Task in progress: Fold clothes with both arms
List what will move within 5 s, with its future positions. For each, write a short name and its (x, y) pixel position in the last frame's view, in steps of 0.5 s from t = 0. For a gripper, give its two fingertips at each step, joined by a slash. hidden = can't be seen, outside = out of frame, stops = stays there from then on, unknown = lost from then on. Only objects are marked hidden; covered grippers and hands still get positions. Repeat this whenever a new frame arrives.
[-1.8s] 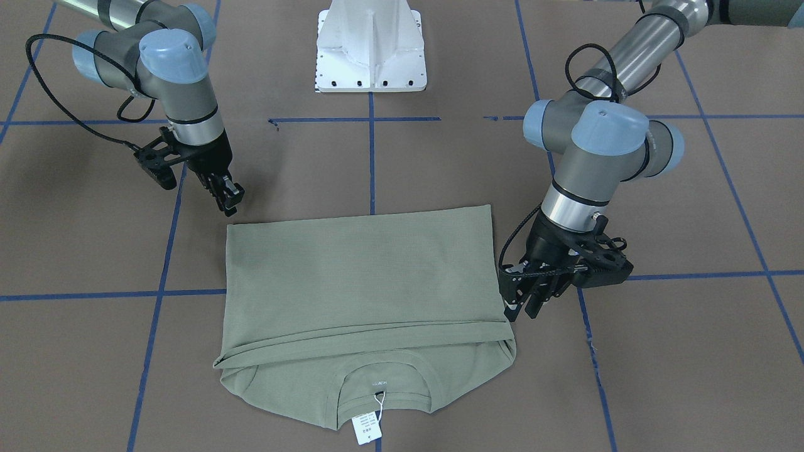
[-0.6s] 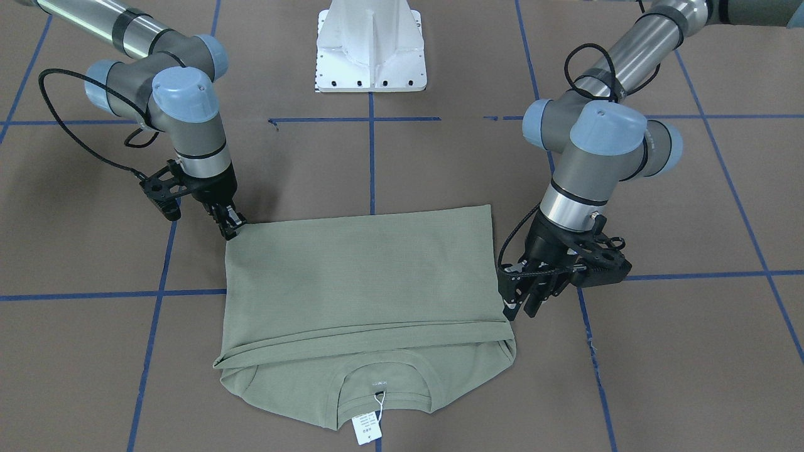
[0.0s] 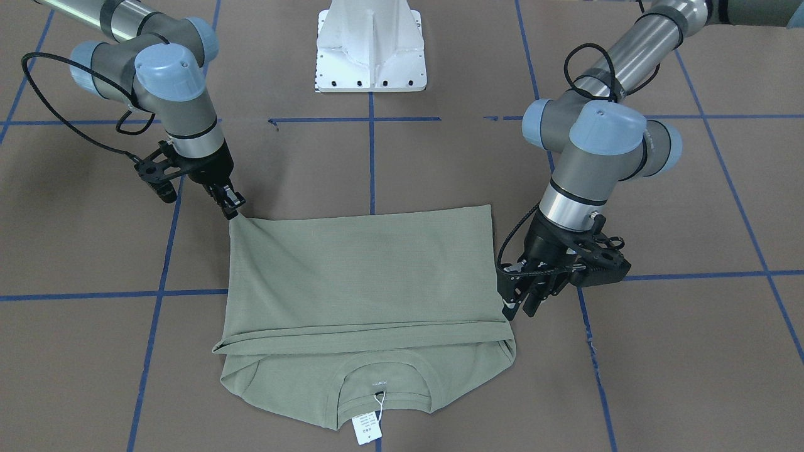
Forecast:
olive green T-shirt: (367, 311) (342, 276) (317, 241) (306, 212) (305, 206) (304, 201) (303, 197) (303, 198) (304, 198) (311, 207) (338, 238)
robot's left gripper: (526, 314)/(507, 317) (515, 301)/(496, 303) (488, 264)/(470, 266) (454, 217)/(438, 217) (454, 189)/(436, 190) (443, 176)/(425, 179) (446, 183)/(427, 187) (449, 187)/(432, 191) (444, 193)/(439, 195) (460, 214)/(459, 215) (493, 309)/(491, 309)
robot's right gripper: (232, 217)/(232, 217) (225, 176)/(225, 176) (236, 98)/(236, 98) (260, 45)/(253, 40) (261, 74)/(236, 52) (236, 120)/(205, 97) (230, 140)/(195, 118) (230, 141)/(196, 119) (233, 143)/(199, 121) stops

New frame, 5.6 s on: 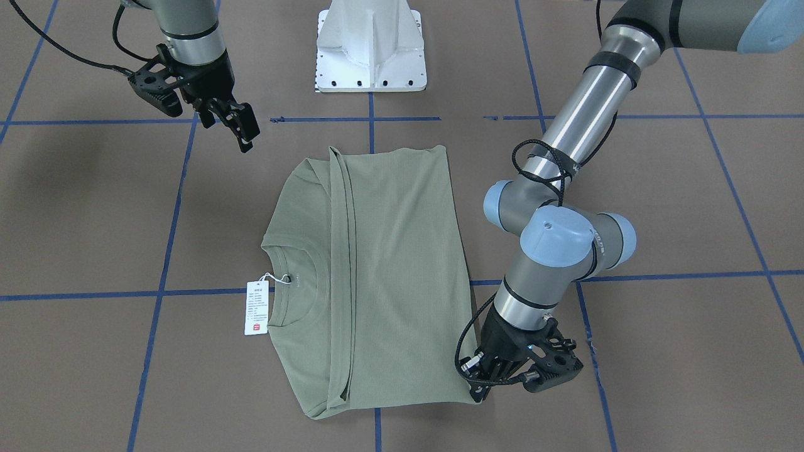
robot's left gripper: (478, 396)/(477, 396) (480, 410)/(478, 411) (490, 364)/(473, 367) (530, 317)/(515, 318) (538, 313)/(524, 314) (541, 313)/(526, 314) (539, 312)/(525, 314) (536, 307)/(521, 307) (539, 301)/(524, 302) stops
robot's right gripper: (247, 150)/(212, 128) (281, 169)/(246, 148) (320, 176)/(279, 166) (345, 170)/(302, 173) (356, 169)/(316, 178) (350, 175)/(311, 185) (276, 163)/(234, 174) (286, 175)/(244, 186) (345, 205)/(303, 214) (348, 228)/(306, 236) (274, 246)/(228, 257)

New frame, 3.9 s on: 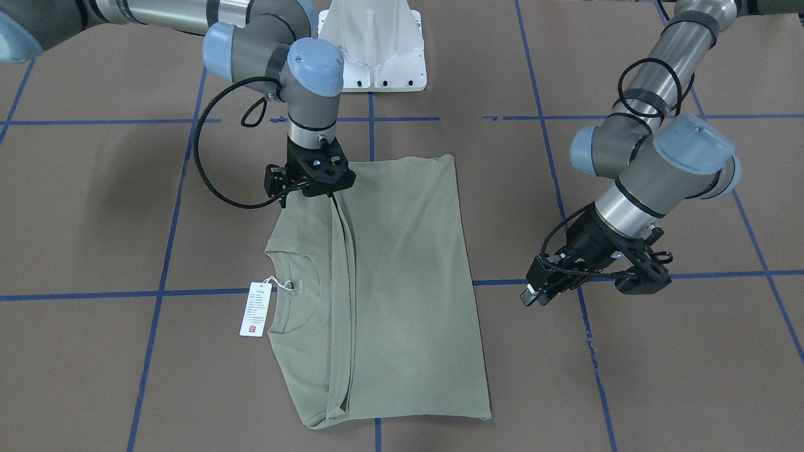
robot's left gripper: (539, 301)/(524, 302) (541, 300)/(526, 301) (539, 298)/(525, 299) (535, 294)/(521, 294) (534, 293)/(520, 292) (534, 292)/(519, 292) (535, 289)/(521, 289) (537, 285)/(523, 285) (538, 282)/(524, 282) (538, 273)/(524, 273) (537, 270)/(523, 270)
robot's right gripper: (340, 202)/(298, 211) (351, 225)/(310, 234) (283, 246)/(237, 257) (263, 241)/(214, 250) (310, 209)/(266, 200) (332, 187)/(299, 167) (334, 180)/(309, 158) (332, 180)/(309, 159) (331, 182)/(310, 163) (324, 177)/(317, 172) (324, 171)/(322, 169)

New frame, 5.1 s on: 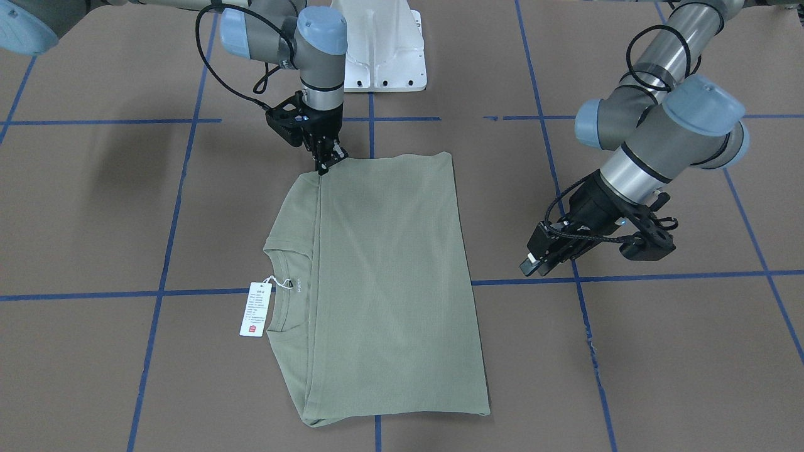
olive green T-shirt: (377, 288) (376, 287) (376, 286) (376, 285) (376, 285) (376, 285) (373, 272) (364, 235) (356, 198) (357, 211) (361, 234)
robot's left gripper: (535, 266)/(521, 267) (495, 208)/(482, 209) (463, 170)/(450, 174) (452, 156)/(438, 161) (449, 154)/(435, 159) (443, 153)/(433, 157) (436, 149)/(435, 150) (428, 102)/(427, 102) (421, 56)/(420, 57) (430, 114)/(429, 114) (445, 180)/(444, 180)
robot's right gripper: (324, 169)/(322, 168) (323, 165)/(321, 164) (318, 164)/(317, 162) (318, 164)/(316, 163) (317, 165)/(315, 164) (316, 165)/(315, 164) (316, 165)/(314, 164) (305, 128)/(304, 127) (287, 91)/(286, 89) (295, 151)/(294, 150) (314, 211)/(312, 210)

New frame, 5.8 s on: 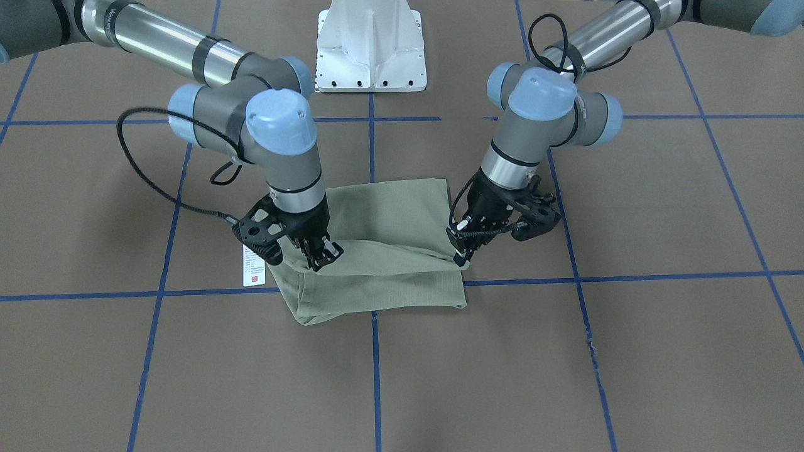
robot's left gripper: (466, 269)/(462, 270) (497, 297)/(478, 302) (532, 287)/(510, 286) (664, 255)/(640, 247) (789, 236)/(759, 227) outside/(803, 198) outside outside outside outside outside
robot's right gripper: (318, 274)/(315, 273) (300, 332)/(268, 321) (203, 340)/(154, 329) (14, 323)/outside outside outside outside outside outside stops

